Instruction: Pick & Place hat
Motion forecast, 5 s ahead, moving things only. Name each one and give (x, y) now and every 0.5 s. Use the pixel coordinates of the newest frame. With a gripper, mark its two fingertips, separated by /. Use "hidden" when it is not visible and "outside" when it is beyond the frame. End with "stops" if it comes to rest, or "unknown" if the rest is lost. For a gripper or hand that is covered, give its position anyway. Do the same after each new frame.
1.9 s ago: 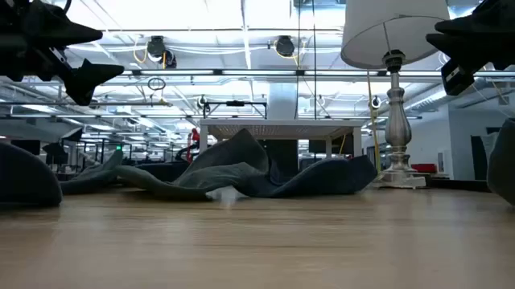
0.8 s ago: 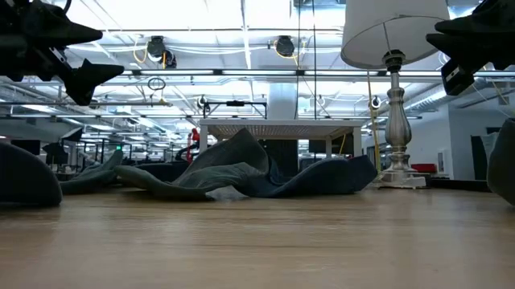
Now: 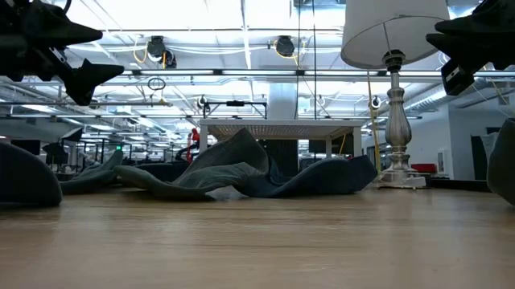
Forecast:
robot's right gripper: (435, 24)/(428, 33) (435, 25)/(428, 33) (443, 22)/(435, 32) outside outside outside outside outside outside outside outside

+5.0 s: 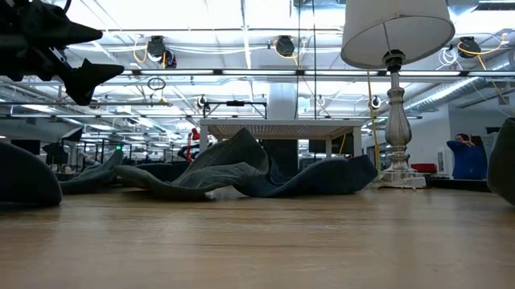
dark green baseball cap: (505, 162) (505, 162) (505, 162) (505, 168) (505, 169) (464, 113) (428, 61) (414, 25) (406, 4) hidden hidden

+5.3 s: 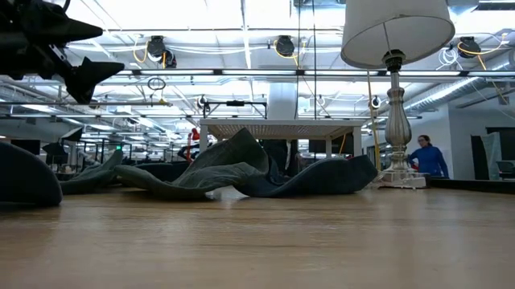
robot's left gripper: (124, 65)/(102, 32) (124, 58)/(105, 16) outside outside outside outside outside outside outside outside outside

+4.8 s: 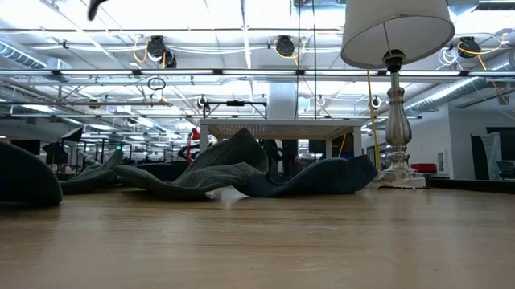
dark green baseball cap: (97, 6) (134, 30) (171, 55) (205, 59) (215, 70) (232, 79) (242, 80) (246, 83) (249, 90) (245, 100) (244, 104)
robot's left gripper: outside outside (184, 13)/(182, 14) (217, 20)/(215, 21) (233, 39)/(231, 40) (258, 58)/(257, 59) (265, 57)/(263, 58) (268, 65)/(266, 66) (271, 79)/(270, 80) (273, 83)/(272, 84) (278, 90)/(276, 92)

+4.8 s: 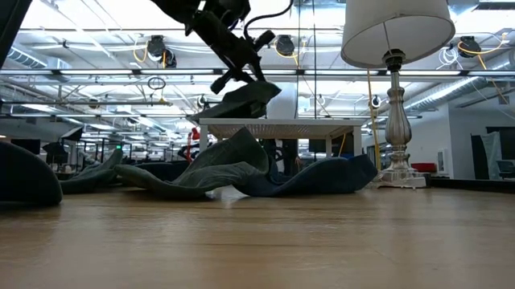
dark green baseball cap: (241, 103) (250, 107) stops
robot's left gripper: (269, 90)/(267, 91) (280, 100)/(279, 101) (281, 98)/(272, 108) (269, 56)/(264, 67) (231, 21)/(236, 22) outside (171, 13)/outside (105, 26)/(124, 17) (78, 56)/(105, 55) (114, 104)/(141, 99) (114, 150)/(140, 142)

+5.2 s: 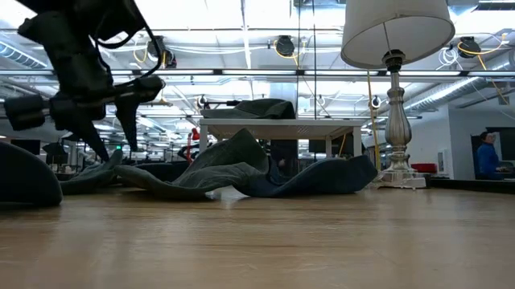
dark green baseball cap: (203, 169) (202, 169) (212, 173) (207, 159) (199, 79) (171, 11) hidden hidden hidden hidden hidden
robot's left gripper: (113, 162)/(139, 152) (126, 197)/(151, 185) (142, 194)/(148, 191) (156, 150)/(157, 150) (155, 74)/(156, 73) outside outside outside outside outside outside

